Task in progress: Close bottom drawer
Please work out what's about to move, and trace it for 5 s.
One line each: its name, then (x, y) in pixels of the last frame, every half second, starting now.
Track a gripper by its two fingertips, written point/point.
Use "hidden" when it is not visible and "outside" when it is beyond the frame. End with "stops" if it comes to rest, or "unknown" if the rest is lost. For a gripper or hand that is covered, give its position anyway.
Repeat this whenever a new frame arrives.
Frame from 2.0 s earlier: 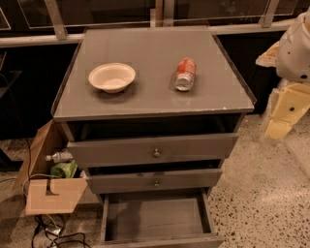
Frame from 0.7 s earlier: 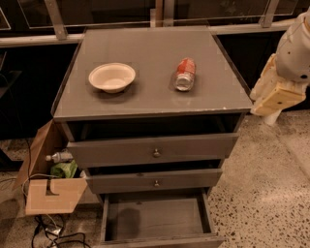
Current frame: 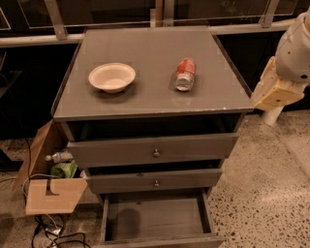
robot gripper with yellow fingers: (251, 99)/(253, 106) (256, 119)/(258, 126) (256, 161)/(258, 168) (250, 192)/(253, 199) (242, 205)/(244, 212) (233, 216)/(236, 222) (223, 221)/(226, 228) (220, 228)/(223, 234) (213, 244)/(215, 246) (204, 246)/(206, 246) (200, 246)/(202, 246)

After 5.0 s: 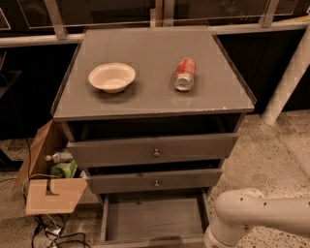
robot gripper with yellow fingers: (200, 246)/(202, 246) (196, 246)/(199, 246) (194, 246)/(196, 246) (192, 246)/(194, 246) (188, 246)/(190, 246) (181, 246)/(183, 246) (176, 246)/(179, 246) (174, 246)/(176, 246) stops

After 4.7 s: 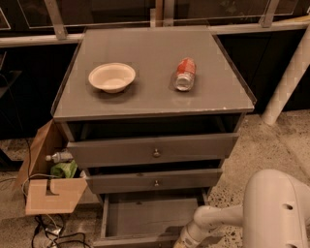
gray wooden drawer: (157, 217) (157, 217) (157, 213) (156, 209) (156, 209) (156, 209) (156, 209) (156, 207) (156, 205) (156, 202) (156, 201)
robot gripper with yellow fingers: (172, 246)/(174, 246) (174, 246)/(174, 246) (178, 239)/(173, 246) (180, 235)/(173, 246) (175, 244)/(173, 246) (171, 241)/(172, 245) (169, 236)/(170, 241) (170, 232)/(168, 240) (172, 227)/(167, 244) (175, 223)/(165, 246) (174, 225)/(166, 246)

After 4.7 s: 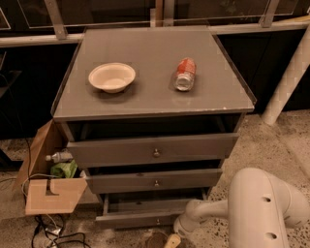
gray wooden drawer: (156, 201) (156, 201) (156, 201) (156, 201) (156, 201) (156, 201) (156, 201) (156, 200) (156, 198) (156, 196) (155, 195)
robot gripper with yellow fingers: (176, 222)/(165, 246) (173, 227)/(166, 245) (170, 232)/(168, 242) (167, 233)/(168, 238) (166, 229)/(167, 232) (166, 226)/(167, 229) (168, 224)/(166, 231) (170, 222)/(164, 234) (171, 218)/(163, 237) (173, 214)/(162, 240) (170, 220)/(163, 235)

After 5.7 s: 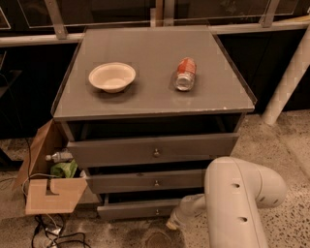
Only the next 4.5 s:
robot gripper with yellow fingers: (167, 223)/(168, 227) (167, 219)/(169, 222) (168, 217)/(169, 220) (168, 216)/(168, 221) (170, 213)/(165, 225) (174, 206)/(161, 232) (172, 209)/(163, 228) (169, 214)/(167, 221) (171, 209)/(165, 222) (175, 202)/(161, 226)

